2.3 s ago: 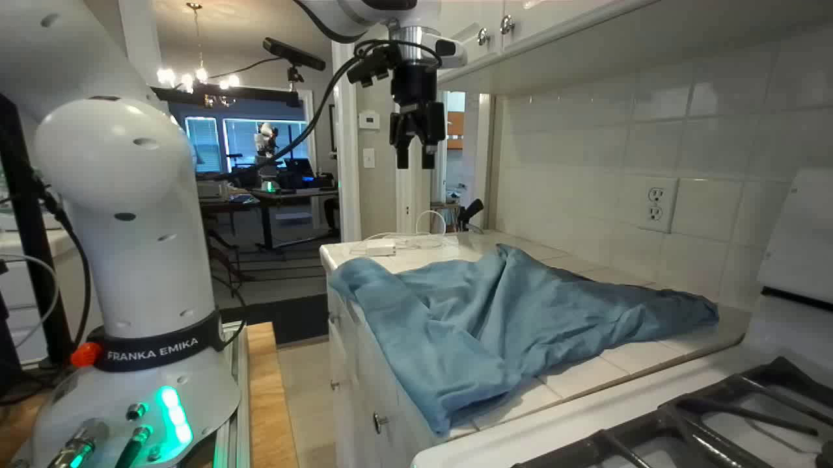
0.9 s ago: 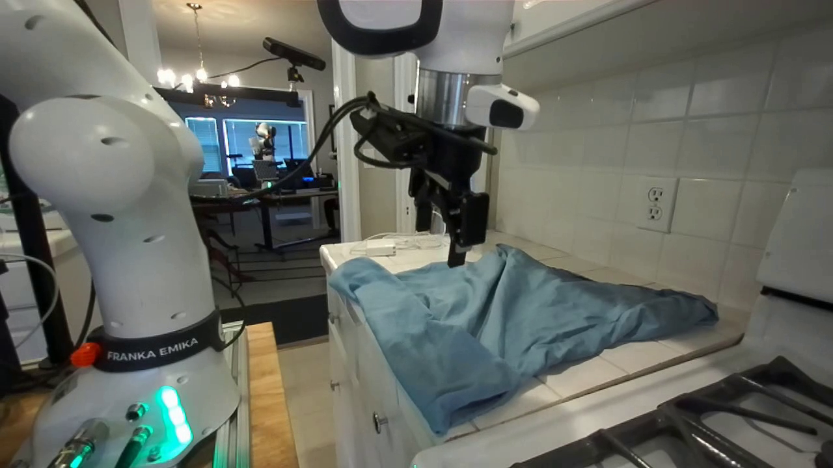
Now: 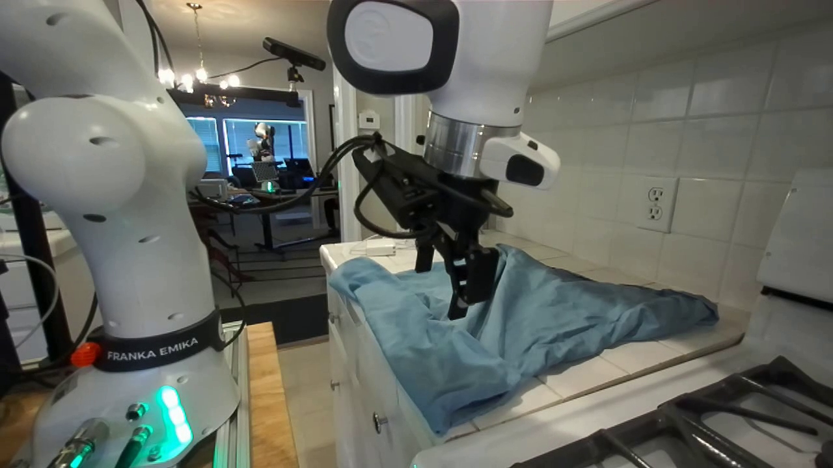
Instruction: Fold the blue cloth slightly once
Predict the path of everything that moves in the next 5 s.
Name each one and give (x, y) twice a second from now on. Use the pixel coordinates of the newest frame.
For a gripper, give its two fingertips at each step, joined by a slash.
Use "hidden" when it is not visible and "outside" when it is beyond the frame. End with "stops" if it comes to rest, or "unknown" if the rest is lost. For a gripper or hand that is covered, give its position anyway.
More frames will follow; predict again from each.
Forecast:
blue cloth: (492, 321) (492, 321) (492, 321) (492, 321) (492, 321) (495, 318) (503, 306) (492, 292) (481, 284) stops
gripper: (455, 317)/(424, 275) (449, 357)/(413, 304) (474, 398)/(432, 337) (478, 411)/(442, 358) (471, 391)/(458, 373) (468, 378)/(467, 376) (470, 305)/(469, 304) (420, 253)/(419, 253) (394, 236)/(393, 236) (372, 239)/(371, 239) (362, 260)/(361, 260)

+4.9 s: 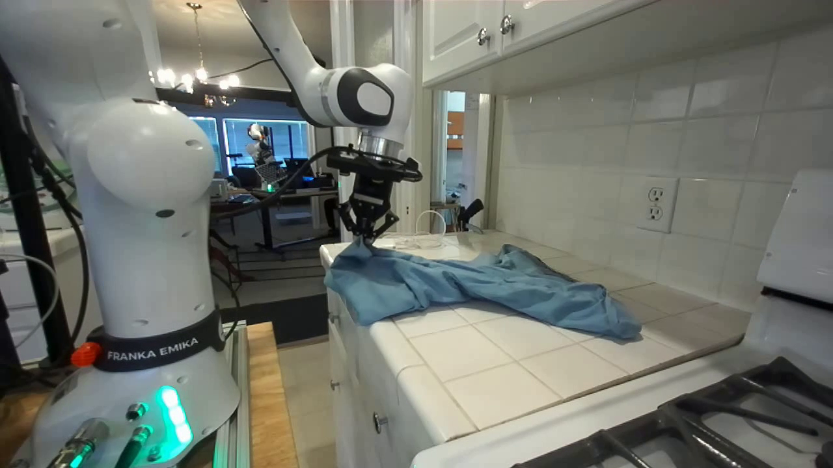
gripper: (362, 255)/(361, 254) (370, 273)/(365, 272) (402, 248)/(377, 241) (465, 226)/(426, 212) (540, 283)/(502, 254) (578, 300)/(550, 261) (592, 307)/(561, 267) (626, 328)/(592, 286) (623, 334)/(604, 309) (617, 321)/(616, 319) (615, 294)/(614, 293)

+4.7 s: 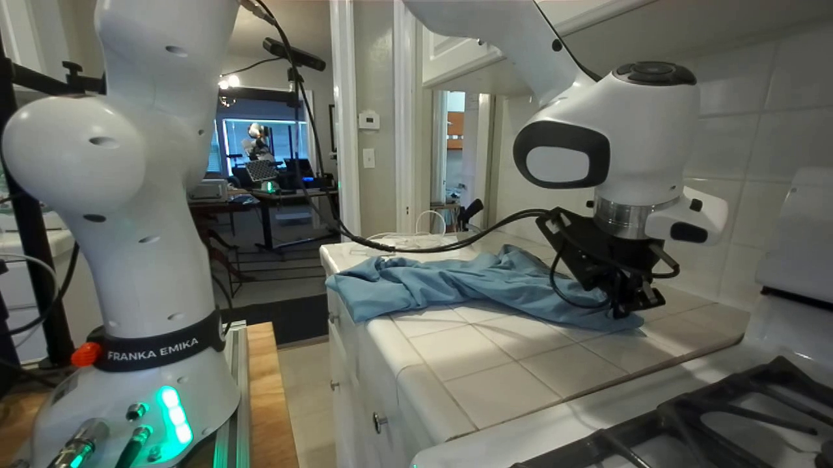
blue cloth: (480, 287) (477, 282) (473, 276) (468, 272) (465, 269) (466, 268) (466, 271) (462, 273) stops
gripper: (619, 316)/(618, 315) (608, 271)/(606, 270) (561, 223)/(559, 222) (526, 211)/(525, 211) (513, 204)/(512, 204) (528, 199)/(527, 199) (526, 210)/(526, 210) (518, 229)/(514, 227) (542, 203)/(522, 198) (555, 214)/(522, 212) (597, 263)/(548, 258)

